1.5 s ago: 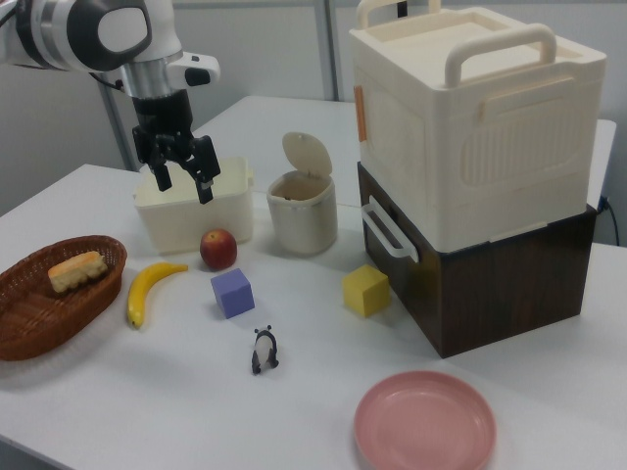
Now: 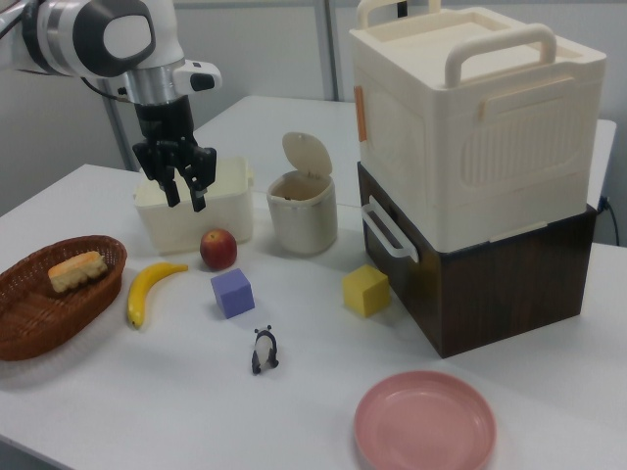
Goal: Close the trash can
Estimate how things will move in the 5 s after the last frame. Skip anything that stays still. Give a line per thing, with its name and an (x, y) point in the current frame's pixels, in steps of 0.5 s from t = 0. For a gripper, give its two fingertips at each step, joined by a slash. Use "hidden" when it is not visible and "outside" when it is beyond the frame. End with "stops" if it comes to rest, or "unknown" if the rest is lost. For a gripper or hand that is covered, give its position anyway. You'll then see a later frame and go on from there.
gripper: (201, 209)/(176, 205) (190, 208)/(190, 208) (213, 185)/(213, 185) (268, 151)/(268, 151) (306, 126)/(304, 125) (324, 113)/(323, 113) (317, 117)/(316, 117) (309, 122)/(308, 122) (311, 128)/(310, 128) (312, 133)/(311, 133) (314, 143)/(313, 143)

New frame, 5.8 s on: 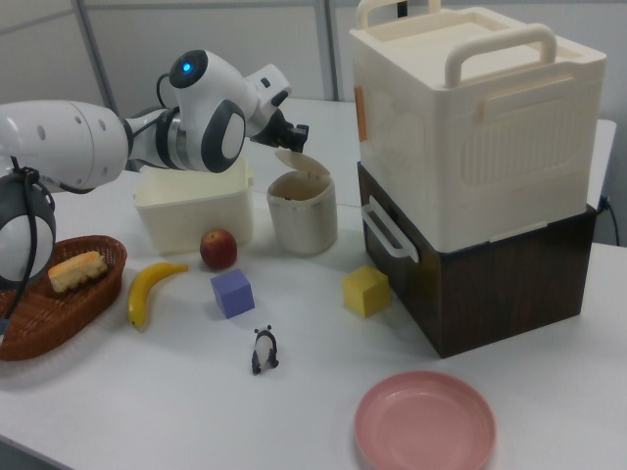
cream trash can lid: (303, 164) (302, 170) (302, 176) (302, 179) (302, 182) stops
gripper: (301, 149)/(300, 149) (298, 159)/(296, 159) (297, 170)/(296, 170) (295, 175)/(294, 175) (292, 183)/(291, 183) (292, 191)/(291, 191) (292, 193)/(291, 193) (291, 176)/(290, 176) (259, 150)/(258, 150) (210, 186)/(205, 185) (224, 194)/(185, 185)

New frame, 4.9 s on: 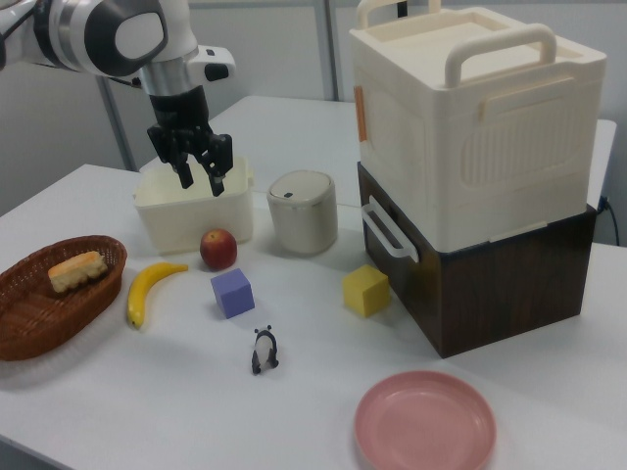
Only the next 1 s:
gripper: (219, 193)/(190, 187) (221, 182)/(177, 171) (213, 184)/(170, 173)

